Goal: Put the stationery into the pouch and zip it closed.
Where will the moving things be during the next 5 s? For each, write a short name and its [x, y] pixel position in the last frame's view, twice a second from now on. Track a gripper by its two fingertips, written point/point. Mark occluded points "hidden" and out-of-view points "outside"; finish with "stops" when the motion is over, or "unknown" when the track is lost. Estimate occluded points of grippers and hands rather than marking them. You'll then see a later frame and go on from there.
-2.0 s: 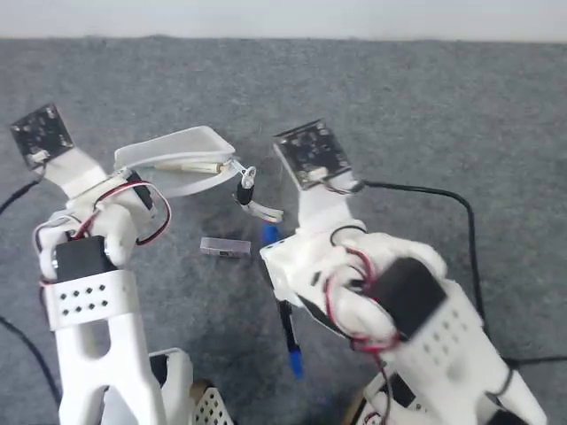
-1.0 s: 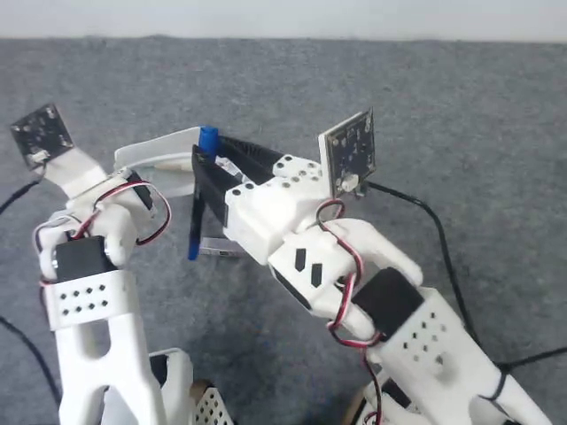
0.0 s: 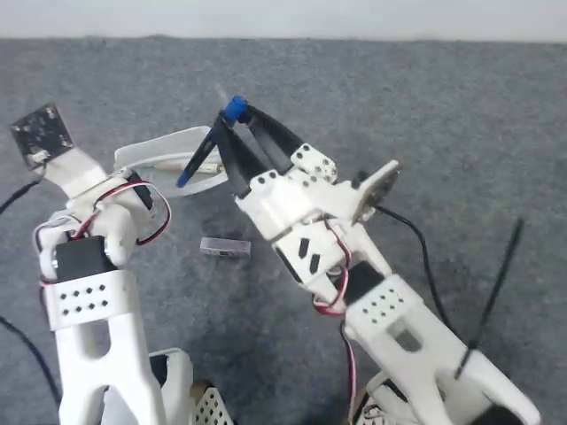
white mesh zipper pouch: [175, 161] [175, 163] [175, 162] [174, 160] [169, 160] [158, 162] [146, 165] [142, 166] [142, 166] [140, 166] [137, 167]
blue and black pen: [211, 143] [213, 150] [196, 158] [179, 167] [162, 172] [145, 174] [129, 176] [122, 176] stops
cream pen: [182, 166] [182, 167] [181, 167] [181, 167] [176, 167] [163, 169] [150, 170] [145, 171] stops
left gripper: [128, 172]/[136, 171] [128, 172]/[136, 171] [129, 173]/[136, 172] [129, 174]/[136, 173] [123, 175]/[130, 174] [108, 177]/[115, 176] [93, 179]/[100, 177] [87, 180]/[94, 178] stops
right gripper: [220, 116]/[242, 105] [224, 125]/[243, 120] [217, 148]/[232, 143] [209, 172]/[221, 166] [206, 194]/[216, 186] [208, 213]/[220, 203] [210, 233]/[224, 219] [214, 249]/[230, 229] [216, 255]/[233, 232] [217, 254]/[231, 233] [218, 252]/[229, 234]

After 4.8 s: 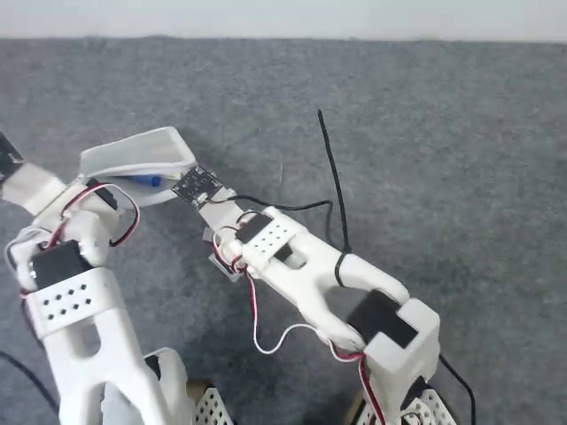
small lilac rectangular case: [226, 243] [221, 243] hidden hidden hidden [302, 262] hidden hidden hidden hidden hidden
right gripper: [218, 252]/[229, 234] [217, 251]/[228, 236] [227, 256]/[237, 241] [257, 261]/[268, 246] [288, 266]/[298, 251] [292, 269]/[307, 249] [288, 272]/[308, 249] [287, 272]/[309, 250] [293, 271]/[310, 252] [296, 270]/[307, 254] [288, 277]/[300, 262]

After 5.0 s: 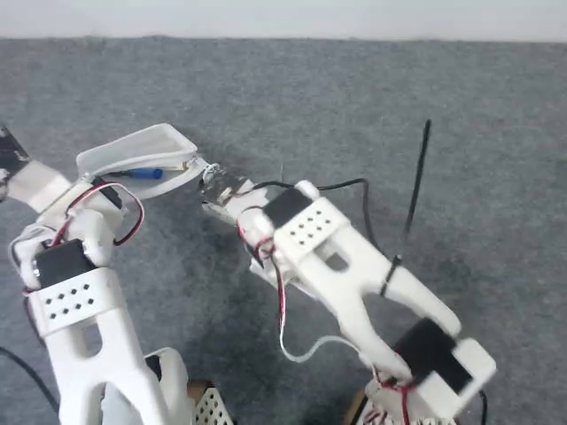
white mesh zipper pouch: [139, 162] [184, 157] [216, 168] [216, 168] [216, 168] [216, 170] [216, 172] stops
blue and black pen: [125, 174] [172, 165] [200, 171] [200, 171] [200, 171] [200, 173] [200, 176] [199, 177] stops
small lilac rectangular case: hidden hidden hidden [265, 215] [247, 193] [222, 182] [213, 182] [217, 185] [223, 191] stops
cream pen: [148, 166] [193, 161] [225, 171] [225, 171] [225, 171] [225, 171] hidden hidden hidden [218, 180] [218, 180]
left gripper: [92, 178]/[99, 176] [141, 169]/[148, 169] [164, 169]/[171, 170] [164, 169]/[171, 170] [164, 169]/[171, 170] [164, 169]/[171, 170] [164, 169]/[171, 170] [163, 169]/[170, 170] [160, 170]/[167, 171] stops
right gripper: [288, 277]/[300, 262] [279, 267]/[293, 252] [258, 239]/[274, 222] [249, 216]/[267, 197] [231, 195]/[248, 175] [207, 182]/[224, 165] [198, 183]/[214, 167] [201, 187]/[219, 169] [208, 196]/[232, 176] [216, 203]/[243, 181] [227, 208]/[242, 197]

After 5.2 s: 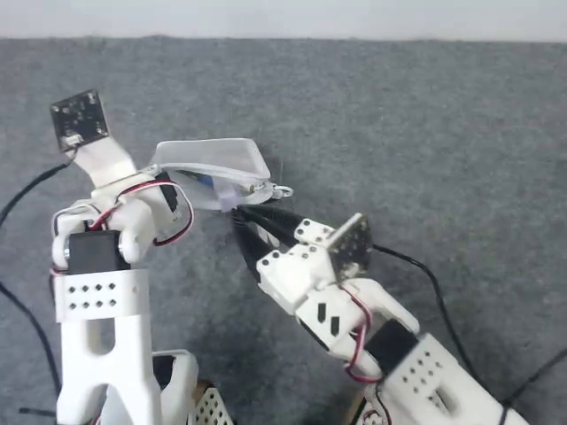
white mesh zipper pouch: [213, 174] [209, 173] [205, 172] [206, 168] [193, 170] [190, 171] stops
blue and black pen: [195, 177] [194, 177] [193, 177] [192, 174] [178, 175] [175, 175] stops
cream pen: [218, 180] [216, 179] [214, 177] [216, 174] [199, 175] [194, 175] stops
left gripper: [158, 171]/[165, 172] [158, 171]/[165, 172] [159, 171]/[166, 172] [157, 171]/[164, 172] [136, 170]/[143, 170] [131, 170]/[138, 169] stops
right gripper: [232, 210]/[239, 205] [232, 202]/[240, 197] [229, 192]/[237, 186] [246, 203]/[254, 195] [255, 210]/[268, 202] [250, 212]/[282, 192] [242, 212]/[276, 190] [236, 207]/[267, 183] [234, 206]/[264, 180] [236, 205]/[257, 188] [237, 206]/[253, 194]

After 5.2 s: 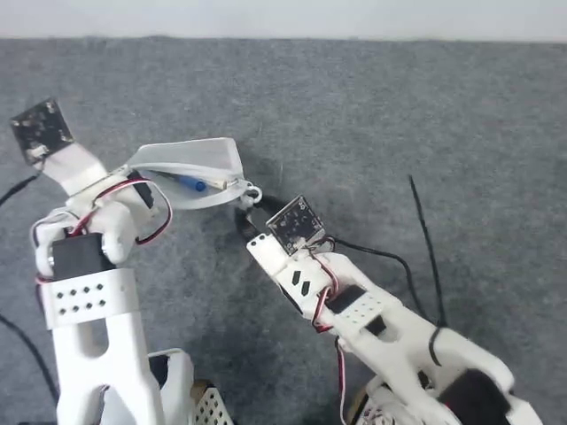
white mesh zipper pouch: [187, 173] [189, 174] [217, 171] [246, 168] [268, 171] [280, 181] [293, 182] [305, 169] [315, 173] [326, 177] [325, 189]
blue and black pen: [172, 177] [176, 180] hidden hidden hidden hidden [284, 171] [289, 161] [293, 167] [298, 174] [297, 186]
cream pen: [191, 178] [196, 185] hidden hidden hidden hidden [275, 177] [282, 171] [292, 173] [303, 175] [301, 189]
left gripper: [128, 172]/[136, 171] [130, 172]/[137, 171] [181, 181]/[189, 181] [232, 190]/[240, 191] [253, 194]/[269, 198] [231, 190]/[264, 199] [219, 191]/[263, 204] [223, 200]/[266, 215] [228, 207]/[275, 226] [232, 213]/[284, 237] [242, 218]/[289, 247]
right gripper: [237, 207]/[253, 196] [236, 247]/[254, 233] [235, 260]/[252, 245] [234, 273]/[249, 257] [238, 275]/[254, 258] [252, 261]/[268, 245] [267, 245]/[285, 230] [287, 228]/[307, 213] [295, 230]/[316, 216] [303, 232]/[326, 220] [301, 250]/[323, 234]

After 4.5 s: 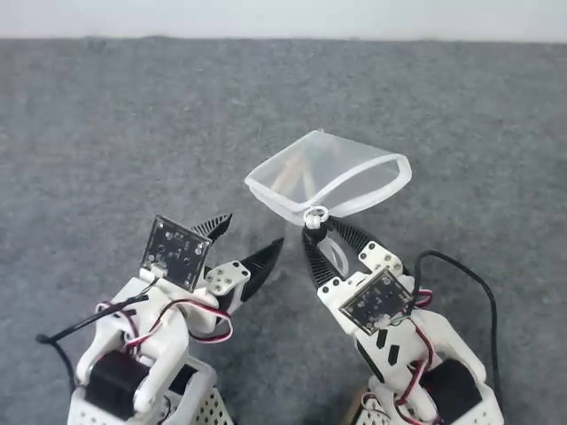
white mesh zipper pouch: [326, 177] [325, 189] [325, 201] [324, 212] [324, 223] [322, 207] [317, 195] [309, 190] stops
blue and black pen: [298, 174] [297, 186] [295, 199] [294, 212] [293, 219] [305, 207] [309, 199] [301, 197] stops
cream pen: [303, 175] [301, 189] [298, 202] [296, 215] [293, 221] [297, 212] [297, 206] [293, 204] stops
left gripper: [232, 213]/[284, 237] [242, 218]/[289, 247] [252, 222]/[294, 256] [262, 226]/[299, 266] [270, 223]/[302, 268] [280, 223]/[300, 248] [282, 221]/[295, 233] [277, 218]/[289, 228] stops
right gripper: [303, 232]/[326, 220] [301, 250]/[323, 234] [298, 267]/[320, 249] [296, 285]/[316, 264] [293, 305]/[315, 283] [304, 275]/[322, 256] [324, 234]/[337, 222] [351, 191]/[360, 188] [310, 256]/[341, 224] [283, 261]/[312, 226] [283, 240]/[307, 212]

